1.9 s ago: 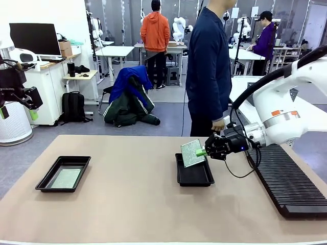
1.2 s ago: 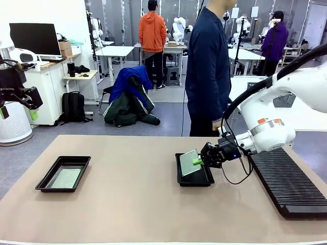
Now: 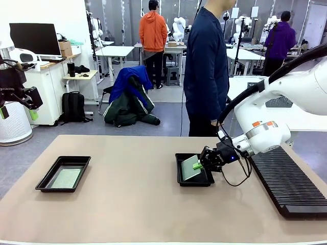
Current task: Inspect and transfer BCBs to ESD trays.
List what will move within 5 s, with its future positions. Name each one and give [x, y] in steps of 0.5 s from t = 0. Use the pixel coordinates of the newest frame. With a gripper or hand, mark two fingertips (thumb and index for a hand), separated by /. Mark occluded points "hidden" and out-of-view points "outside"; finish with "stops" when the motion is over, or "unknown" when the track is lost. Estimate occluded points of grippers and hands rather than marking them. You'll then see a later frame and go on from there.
green circuit board: [191, 167] [191, 168] [193, 169] [194, 171] stops
robot's right gripper: [194, 168]/[194, 168] [194, 168]/[194, 167] [196, 169]/[193, 164] [203, 170]/[195, 161] [210, 163]/[197, 153] [219, 155]/[200, 147] [224, 154]/[203, 146] stops

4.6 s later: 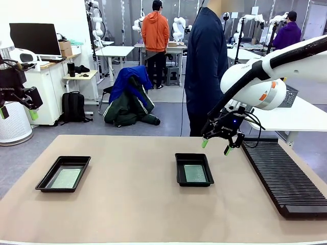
human hand: [224, 125]/[220, 126] [225, 122]/[220, 124] [225, 119]/[221, 121] [224, 118]/[220, 120] stops
robot's left gripper: [34, 119]/[8, 117] [38, 118]/[12, 116] [91, 112]/[66, 110] [148, 121]/[125, 121] [177, 134]/[155, 135] [186, 147]/[165, 149] [187, 160]/[166, 160] [187, 163]/[167, 163] [187, 163]/[167, 163] [186, 164]/[167, 163] [185, 167]/[169, 167]
robot's right gripper: [224, 154]/[204, 147] [225, 154]/[204, 146] [244, 158]/[225, 147] [268, 165]/[252, 152] [280, 167]/[265, 154] [277, 167]/[262, 154] stops

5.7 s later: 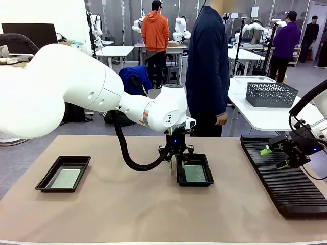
green circuit board: [195, 173] [195, 173] [194, 173] [194, 174] [193, 173] [192, 171] [179, 170] [161, 170] [134, 171] [120, 176] [112, 178]
black plastic tray: [194, 170] [194, 170] [194, 170] [193, 171] [193, 170] [191, 167] [178, 166] [159, 165] [130, 166] [116, 171] [108, 173]
robot's left gripper: [181, 167]/[173, 167] [178, 168]/[176, 168] [177, 168]/[177, 167] [178, 167]/[177, 167] [178, 167]/[177, 167] [176, 165]/[175, 165] [168, 165]/[167, 165] [146, 159]/[146, 159] [117, 161]/[116, 161] [104, 167]/[103, 167] [94, 169]/[94, 169]

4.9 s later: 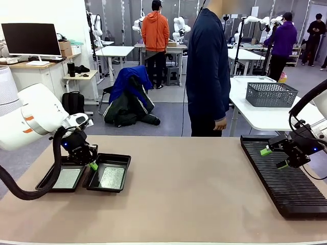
human hand: [225, 128]/[221, 130] [228, 123]/[223, 130] [231, 119]/[225, 130] [230, 121]/[223, 130] [225, 126]/[220, 129] [225, 124]/[220, 127] [224, 119]/[220, 122] [224, 116]/[219, 119] stops
robot's left gripper: [96, 169]/[95, 169] [93, 170]/[92, 170] [93, 172]/[93, 172] [94, 173]/[93, 173] [94, 173]/[93, 173] [95, 172]/[91, 173] [98, 167]/[83, 170] [96, 158]/[76, 160] [90, 151]/[67, 151] stops

